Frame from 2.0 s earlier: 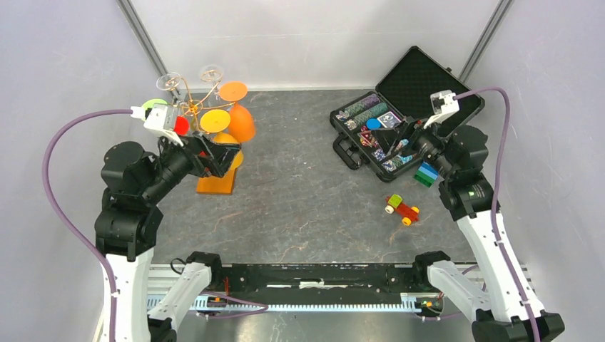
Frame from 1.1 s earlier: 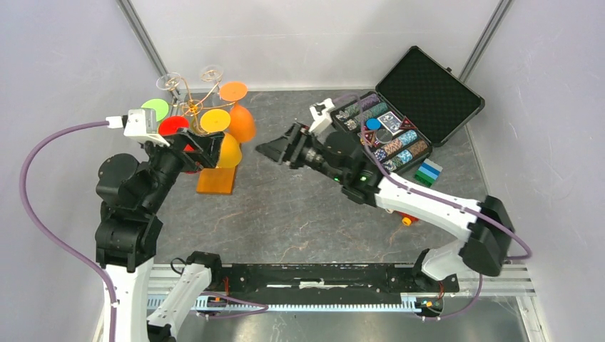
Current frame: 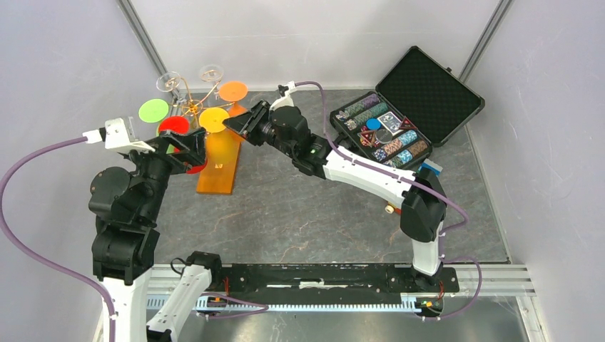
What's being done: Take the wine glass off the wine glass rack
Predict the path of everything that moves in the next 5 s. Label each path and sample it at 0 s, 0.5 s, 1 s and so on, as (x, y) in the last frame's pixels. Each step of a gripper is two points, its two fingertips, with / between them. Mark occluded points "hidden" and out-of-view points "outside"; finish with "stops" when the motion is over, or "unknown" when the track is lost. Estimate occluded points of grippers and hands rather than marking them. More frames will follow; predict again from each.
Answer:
yellow wine glass: (220, 137) (221, 136) (221, 141) (218, 140) (214, 133) (221, 127) (236, 128) (253, 136) (269, 144) (278, 145) (284, 131)
robot's left gripper: (171, 133)/(201, 126) (171, 133)/(201, 126) (168, 134)/(198, 125) (168, 134)/(198, 126) (167, 135)/(197, 127) (165, 135)/(196, 126) (175, 133)/(205, 126) (211, 136)/(234, 133) (255, 139)/(264, 136) (272, 136)/(272, 136) (275, 126)/(275, 126)
robot's right gripper: (226, 119)/(230, 122) (225, 116)/(225, 116) (223, 121)/(223, 121) (219, 121)/(219, 121) (212, 114)/(212, 114) (223, 104)/(223, 104) (240, 112)/(240, 112) (270, 131)/(270, 131) (290, 132)/(290, 132) (290, 135)/(290, 135) (299, 128)/(306, 136)

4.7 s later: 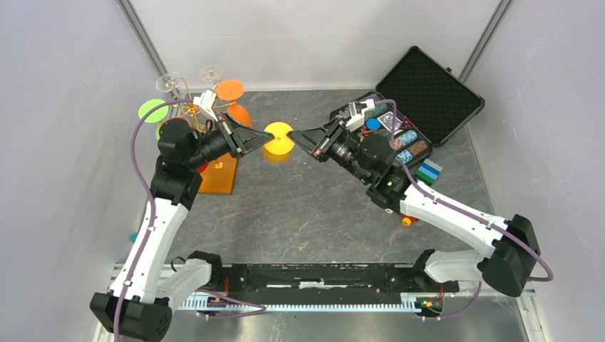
yellow wine glass: (278, 143) (290, 120) (288, 108) (289, 116) (290, 125) (305, 110) (324, 117) (329, 141) (327, 146) (325, 151) (324, 155)
robot's left gripper: (273, 136)/(273, 136) (275, 112)/(275, 112) (258, 92)/(258, 92) (250, 99)/(250, 99) (248, 107)/(243, 105) (268, 121)/(254, 115) (250, 130)/(263, 140) (232, 136)/(254, 141) stops
robot's right gripper: (289, 133)/(290, 134) (322, 130)/(327, 135) (321, 137)/(317, 128) (309, 147)/(301, 136) (307, 146)/(307, 146) (307, 111)/(307, 111) (327, 133)/(327, 133) (326, 151)/(326, 151) (327, 161)/(327, 161) (323, 161)/(326, 158) (313, 153)/(324, 143)

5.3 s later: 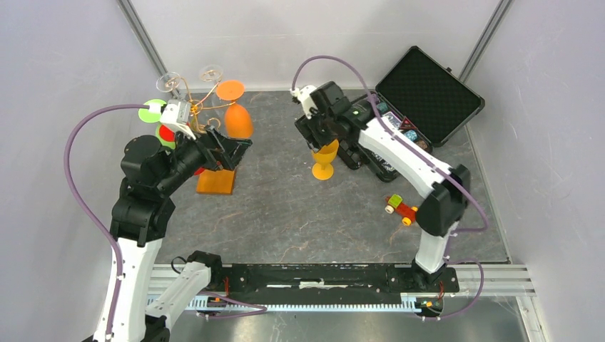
orange wine glass: (235, 111) (235, 111) (235, 111) (235, 111) (235, 111) (236, 110) (236, 107) (231, 107) (225, 107) (228, 93) (235, 79)
robot's left gripper: (226, 136)/(250, 139) (212, 108)/(237, 102) (204, 100)/(230, 90) (202, 102)/(228, 93) (200, 107)/(226, 101) (201, 111)/(227, 105) stops
robot's right gripper: (311, 145)/(325, 133) (269, 102)/(283, 101) (255, 96)/(262, 104) (245, 83)/(249, 91) (239, 81)/(243, 87) (239, 85)/(239, 85) (243, 83)/(243, 83) (235, 88)/(235, 88) (231, 83)/(231, 83) (232, 78)/(232, 78) (242, 63)/(242, 63)

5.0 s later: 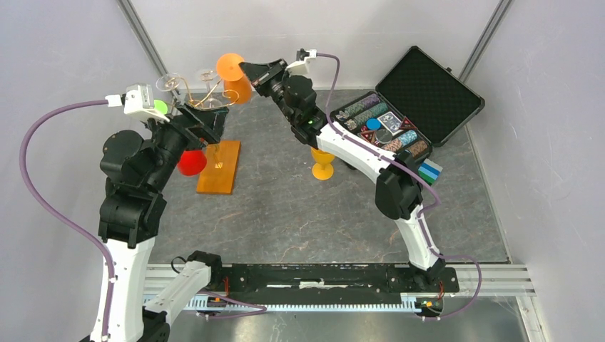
orange wine glass: (235, 79) (260, 96) (282, 121) (280, 148) (281, 149) (286, 144) (287, 132) (285, 129) (285, 128) (286, 124) (287, 120)
robot's left gripper: (200, 112)/(226, 107) (213, 115)/(237, 113) (254, 130)/(268, 129) (271, 141)/(273, 139) (275, 137)/(275, 137) (274, 129)/(274, 129) (260, 113)/(260, 113) (253, 108)/(253, 108) (251, 108)/(251, 108) (251, 109)/(251, 109) (251, 99)/(251, 99)
robot's right gripper: (242, 63)/(242, 63) (266, 74)/(266, 74) (290, 110)/(290, 110) (289, 132)/(289, 132) (287, 134)/(288, 134) (310, 134)/(313, 134) (331, 152)/(325, 142) (316, 144)/(301, 141) (320, 145)/(302, 140) (319, 145)/(299, 139) (321, 150)/(309, 137)

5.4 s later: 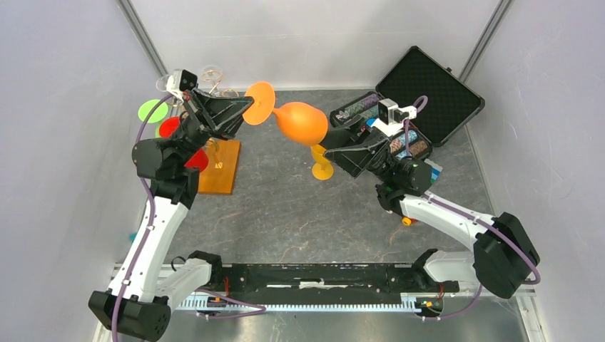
orange wine glass: (288, 116) (287, 115) (287, 114) (298, 110) (310, 107) (303, 128) (294, 149) (294, 154) (294, 152) stops
robot's left gripper: (252, 97)/(252, 97) (250, 98)/(250, 98) (248, 93)/(243, 90) (259, 110)/(252, 102) (230, 123)/(250, 123) (217, 130)/(242, 129) (206, 132)/(234, 131) (206, 136)/(234, 135) (206, 136)/(234, 135) (207, 138)/(234, 137) (196, 135)/(225, 131)
robot's right gripper: (324, 151)/(312, 135) (309, 133)/(304, 127) (306, 128)/(306, 128) (311, 107)/(311, 107) (327, 104)/(327, 104) (290, 140)/(290, 140) (294, 162)/(294, 162) (290, 169)/(290, 169) (288, 165)/(291, 161) (285, 151)/(285, 151) (273, 148)/(286, 134)

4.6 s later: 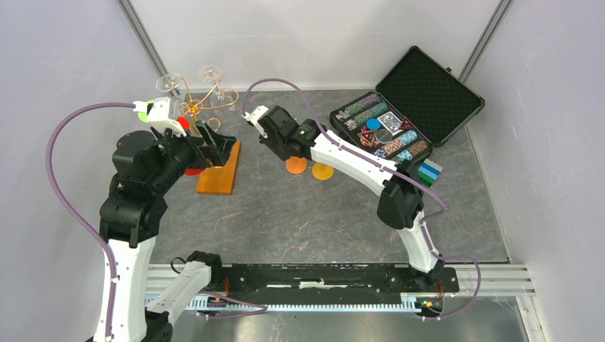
robot's left gripper: (206, 138)/(234, 137) (188, 134)/(218, 127) (172, 131)/(202, 116) (130, 139)/(153, 117) (140, 133)/(149, 111) (151, 117)/(153, 108) (151, 116)/(151, 115) (153, 122)/(153, 117) (150, 119)/(150, 115) (144, 117)/(144, 117) (144, 108)/(144, 108)
robot's right gripper: (282, 151)/(285, 147) (274, 142)/(289, 127) (305, 146)/(323, 135) (317, 152)/(334, 142) (321, 156)/(338, 146) (335, 162)/(353, 154) (339, 162)/(357, 153) stops

